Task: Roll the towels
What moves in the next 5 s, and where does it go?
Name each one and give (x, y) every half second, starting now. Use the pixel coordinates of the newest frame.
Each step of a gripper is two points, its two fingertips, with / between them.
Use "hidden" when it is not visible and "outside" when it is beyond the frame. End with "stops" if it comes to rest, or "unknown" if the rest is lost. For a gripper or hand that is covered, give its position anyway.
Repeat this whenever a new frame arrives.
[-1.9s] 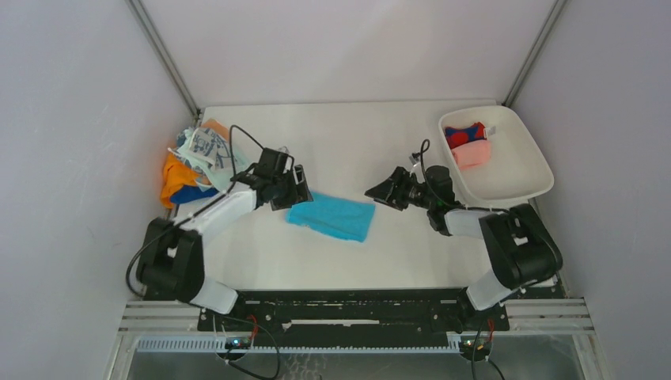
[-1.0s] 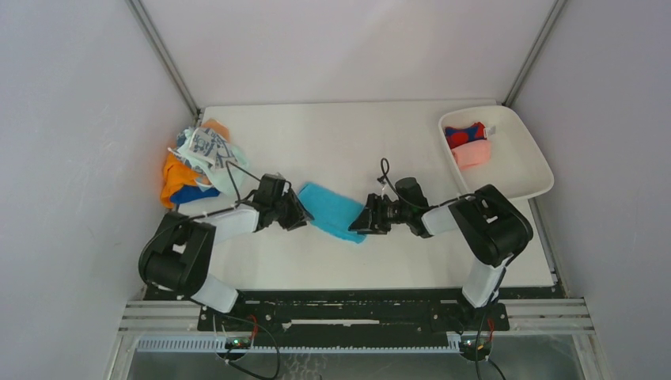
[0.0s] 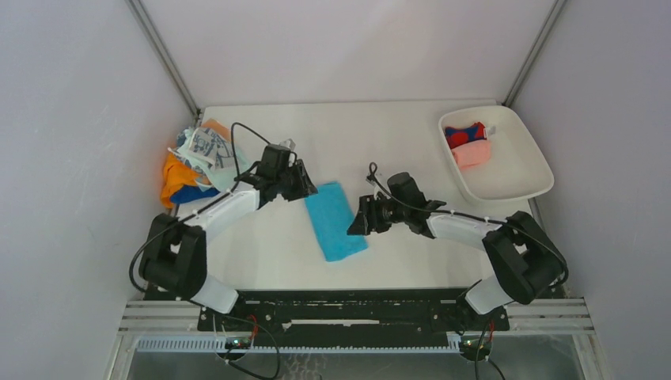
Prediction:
robot's left gripper: (309, 194)/(316, 191) (329, 190)/(335, 189) (299, 170)/(312, 168) (255, 214)/(276, 200) (275, 244)/(289, 229) (283, 250)/(296, 232) (290, 253)/(299, 235) (297, 254)/(304, 241) (296, 245)/(296, 245) stops
robot's right gripper: (348, 232)/(358, 229) (331, 250)/(341, 246) (328, 240)/(340, 230) (330, 250)/(341, 230) (328, 259)/(332, 241) (325, 247)/(326, 245) (325, 253)/(325, 253) (323, 254)/(323, 253) (322, 258)/(323, 256) (310, 266)/(316, 245) (304, 264)/(308, 249)

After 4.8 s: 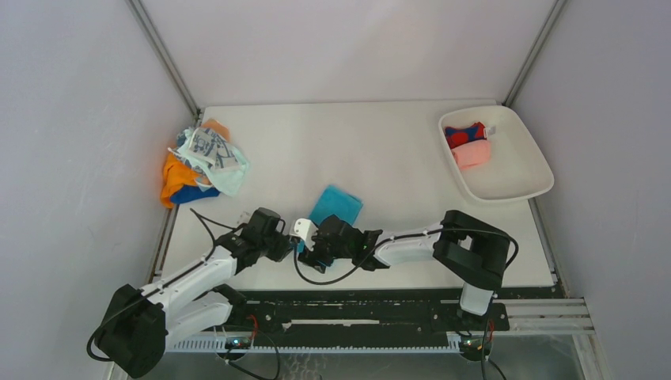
turquoise towel: (328, 226) (328, 226) (332, 226) (337, 225) (343, 222) (345, 222) (346, 222) (347, 222) (341, 226) (337, 229) (335, 230)
robot's left gripper: (294, 244)/(294, 244) (294, 246)/(294, 246) (295, 247)/(295, 247) (294, 238)/(301, 226) (298, 249)/(308, 235) (304, 253)/(313, 239) (314, 246)/(322, 235) (325, 240)/(330, 233) (316, 245)/(317, 244) (310, 249)/(311, 248) (309, 250)/(311, 249)
robot's right gripper: (304, 263)/(308, 245) (313, 266)/(316, 256) (318, 260)/(318, 259) (329, 250)/(329, 250) (334, 246)/(334, 246) (334, 245)/(335, 245) (334, 244)/(335, 245) (335, 246)/(335, 246) (330, 247)/(337, 240) (323, 270)/(330, 251) (321, 269)/(324, 258)

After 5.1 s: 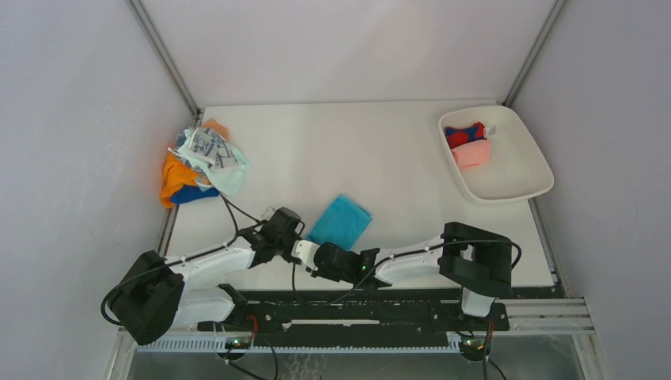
robot's left gripper: (309, 250)/(311, 249) (301, 251)/(303, 249) (291, 253)/(298, 242) (290, 246)/(297, 232) (298, 250)/(307, 236) (305, 244)/(313, 231) (309, 242)/(309, 241) (303, 249)/(304, 248) (300, 251)/(301, 250) (301, 251)/(302, 250) (292, 245)/(302, 230)
robot's right gripper: (323, 267)/(324, 261) (322, 256)/(322, 255) (321, 257)/(321, 256) (325, 251)/(325, 251) (327, 247)/(328, 247) (327, 247)/(328, 247) (328, 247)/(329, 247) (321, 259)/(328, 248) (315, 269)/(320, 251) (316, 266)/(317, 259) (319, 258)/(319, 256)

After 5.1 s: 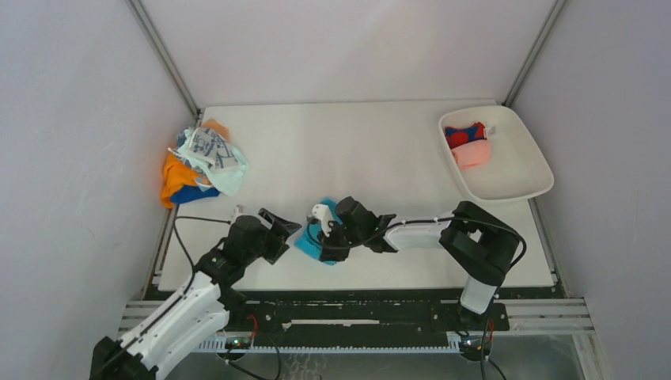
robot's left gripper: (288, 244)/(299, 225) (291, 255)/(300, 236) (299, 258)/(308, 240) (301, 252)/(305, 240) (302, 248)/(304, 245) (298, 252)/(299, 249) (297, 252)/(299, 249) (296, 252)/(299, 248) (286, 246)/(297, 230) (288, 253)/(299, 236) (297, 252)/(307, 236)
robot's right gripper: (320, 258)/(321, 256) (328, 254)/(328, 253) (325, 255)/(326, 255) (325, 255)/(325, 255) (324, 253)/(326, 253) (315, 263)/(323, 247) (316, 274)/(320, 254) (315, 265)/(317, 255) (317, 256)/(318, 255) (322, 252)/(323, 252) (326, 250)/(326, 250)

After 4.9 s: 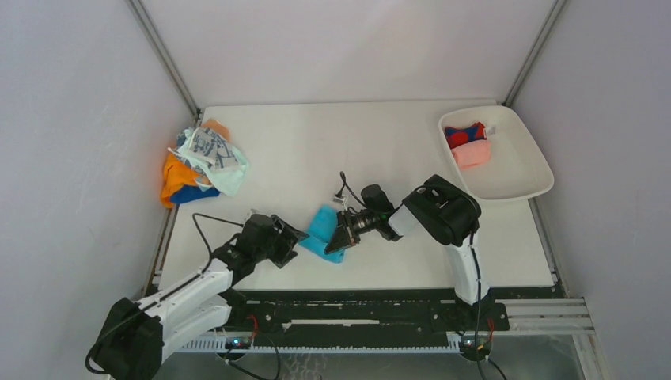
robot's right gripper: (326, 250)/(326, 250) (326, 250)/(327, 250) (321, 252)/(328, 242) (318, 271)/(325, 249) (322, 263)/(325, 253) (322, 257)/(323, 254) (323, 256)/(324, 255) (325, 254)/(326, 254) (328, 253)/(331, 252) (320, 267)/(330, 248) (320, 273)/(326, 252)

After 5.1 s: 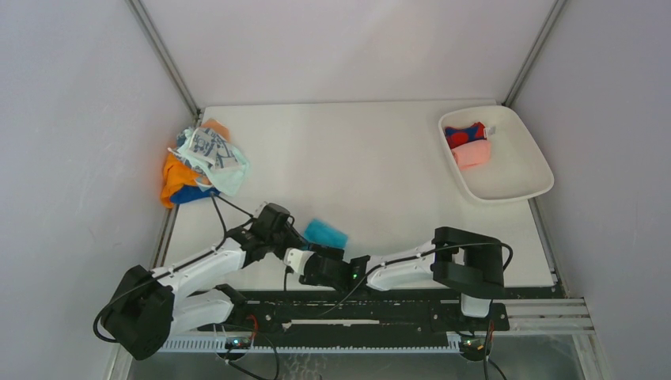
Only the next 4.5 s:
robot's right gripper: (320, 269)/(324, 251) (321, 258)/(322, 255) (322, 256)/(323, 255) (324, 256)/(325, 255) (323, 255)/(326, 252) (316, 266)/(326, 244) (323, 267)/(328, 251) (322, 256)/(325, 250) (320, 260)/(322, 254) (318, 272)/(325, 251)

